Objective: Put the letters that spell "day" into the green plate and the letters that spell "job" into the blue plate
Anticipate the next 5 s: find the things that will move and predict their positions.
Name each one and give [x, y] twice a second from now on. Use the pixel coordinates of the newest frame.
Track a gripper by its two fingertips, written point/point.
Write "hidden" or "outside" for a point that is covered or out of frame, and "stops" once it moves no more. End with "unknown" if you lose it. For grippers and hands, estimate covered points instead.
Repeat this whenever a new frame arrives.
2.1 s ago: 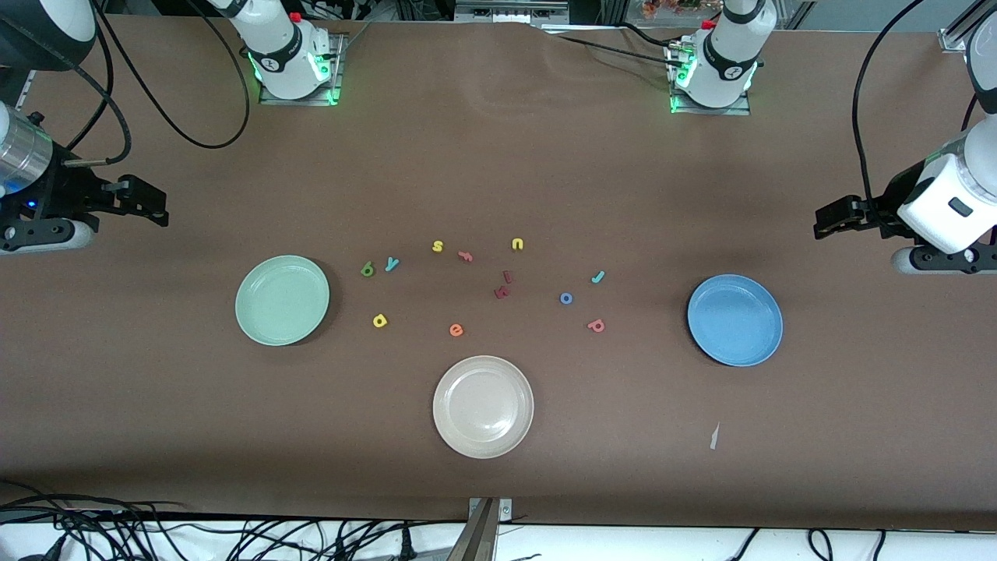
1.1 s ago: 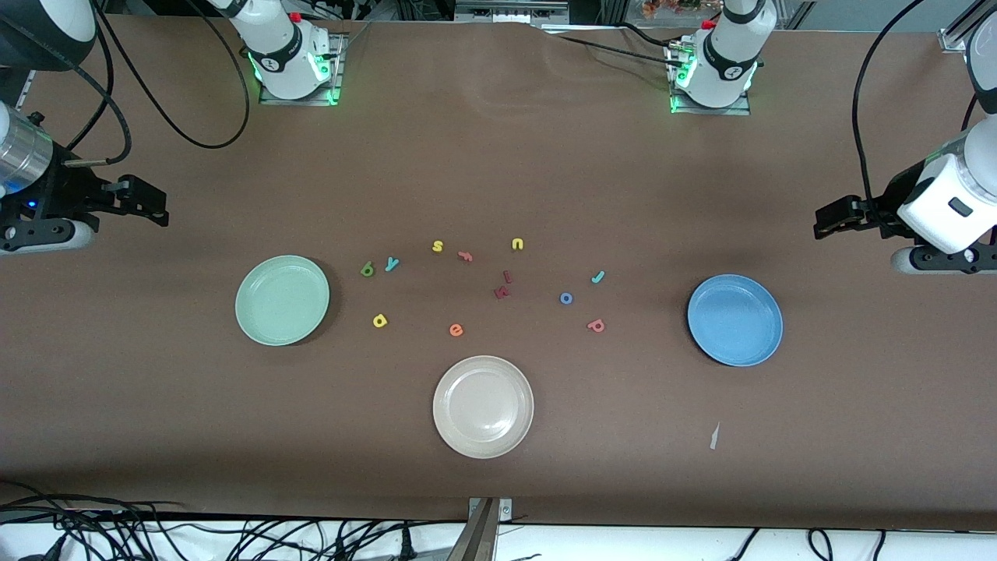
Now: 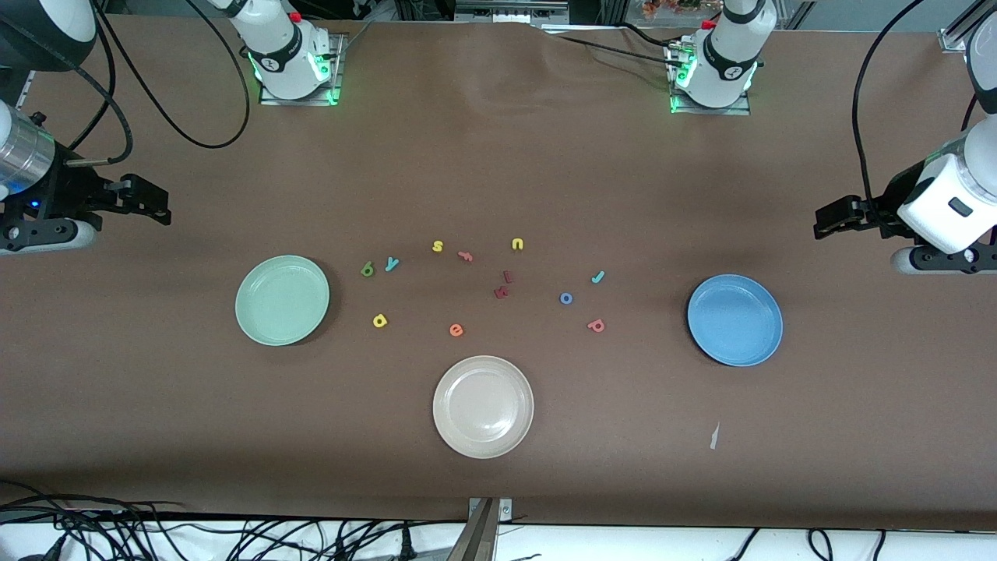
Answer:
teal letter j: [598, 277] [598, 277] [598, 277] hidden hidden hidden hidden hidden hidden hidden [720, 323]
robot's left gripper: [818, 232]/[878, 232] [818, 232]/[878, 232] [800, 227]/[860, 236] [687, 250]/[734, 277] [621, 268]/[657, 298] [594, 266]/[624, 294] [584, 262]/[613, 290] [584, 267]/[606, 289] [592, 277]/[597, 283] [646, 298]/[652, 303] [713, 310]/[719, 314]
robot's right gripper: [104, 225]/[166, 219] [104, 225]/[167, 219] [109, 225]/[170, 219] [109, 225]/[170, 219] [110, 225]/[171, 219] [184, 248]/[239, 239] [260, 267]/[312, 262] [313, 261]/[357, 266] [335, 262]/[373, 271] [344, 261]/[381, 270] [348, 263]/[384, 272]

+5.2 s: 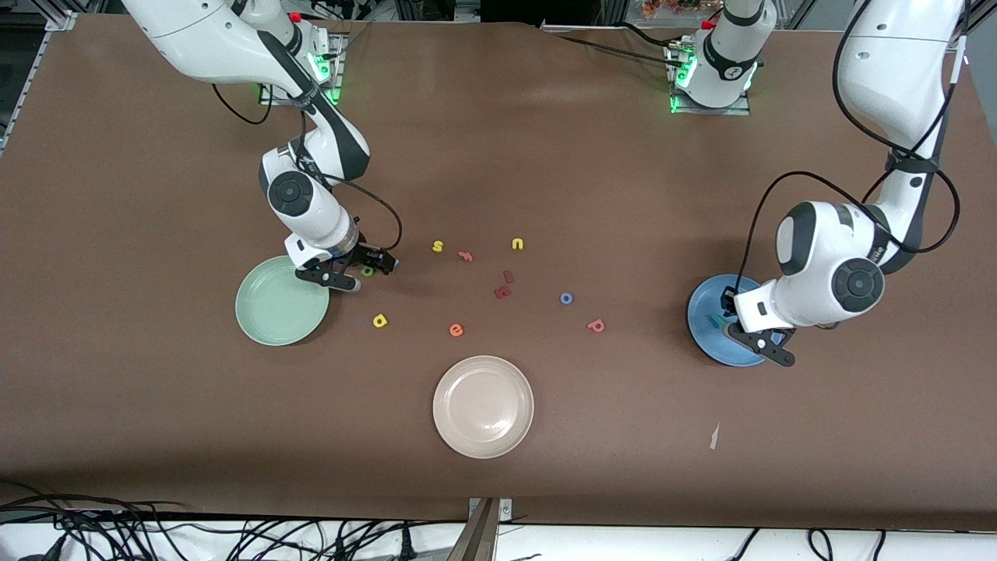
robot's left gripper: [726, 313]/[736, 318] [692, 316]/[730, 330] [632, 311]/[673, 321] [582, 303]/[617, 327] [579, 313]/[611, 341] [579, 309]/[609, 336] [582, 314]/[604, 334] [590, 323]/[600, 331] [659, 331]/[670, 338] [716, 325]/[729, 331] [693, 319]/[732, 326]
robot's right gripper: [351, 263]/[386, 271] [350, 266]/[381, 272] [346, 268]/[376, 274] [349, 269]/[374, 274] [353, 268]/[379, 272] [358, 269]/[377, 273] [361, 271]/[373, 273] [350, 276]/[362, 278] [296, 290]/[309, 291] [280, 289]/[312, 291] [322, 277]/[354, 284]

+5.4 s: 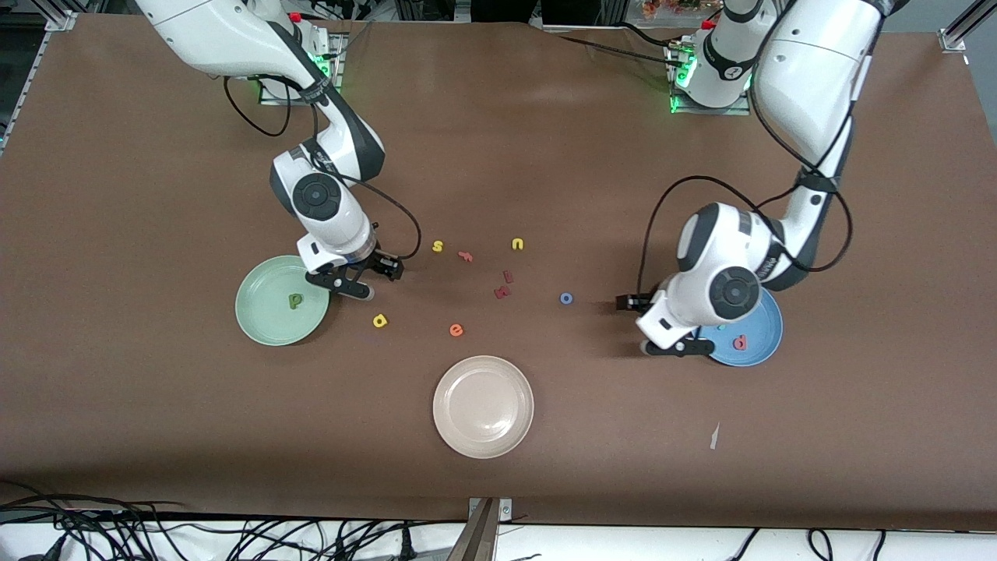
robot's left gripper: [626, 305]/[668, 305] [580, 300]/[621, 301] [556, 293]/[596, 294] [553, 289]/[591, 290] [553, 292]/[587, 293] [551, 291]/[576, 291] [555, 292]/[570, 293] [557, 294]/[569, 295] [574, 305]/[586, 306] [659, 321]/[672, 324] [714, 316]/[726, 320]
robot's right gripper: [361, 269]/[391, 278] [371, 262]/[399, 270] [374, 260]/[397, 267] [378, 261]/[396, 266] [382, 262]/[393, 265] [354, 268]/[365, 270] [287, 284]/[301, 285] [283, 283]/[306, 285] [334, 295]/[359, 300] [357, 306]/[385, 313] [362, 310]/[389, 317]

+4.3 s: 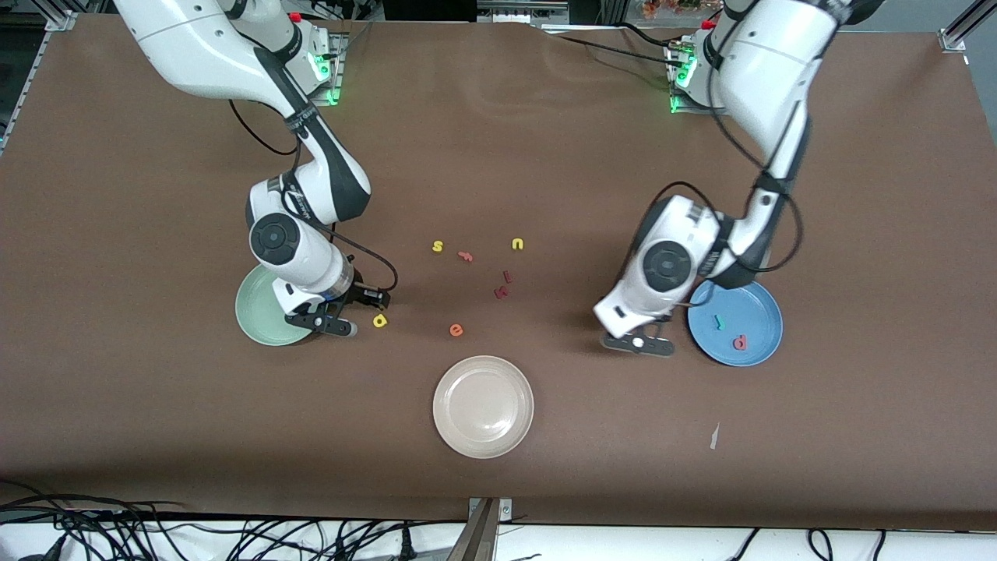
yellow letter a: [380, 321] [380, 321] [380, 321] [380, 321] [380, 321] [380, 321] [380, 321] hidden hidden hidden [299, 284]
robot's left gripper: [623, 318]/[635, 320] [699, 314]/[712, 319] [720, 314]/[748, 325] [731, 310]/[778, 317] [785, 275]/[840, 272] [798, 240]/[858, 235] [786, 243]/[846, 242] [818, 229]/[879, 228] [825, 226]/[886, 226] stops
robot's right gripper: [353, 301]/[381, 307] [362, 308]/[390, 315] [366, 314]/[393, 321] [363, 317]/[389, 324] [365, 318]/[388, 324] [376, 320]/[389, 323] [374, 321]/[387, 324] [313, 311]/[327, 312] [270, 286]/[302, 289] [247, 288]/[293, 291] [188, 264]/[246, 262]

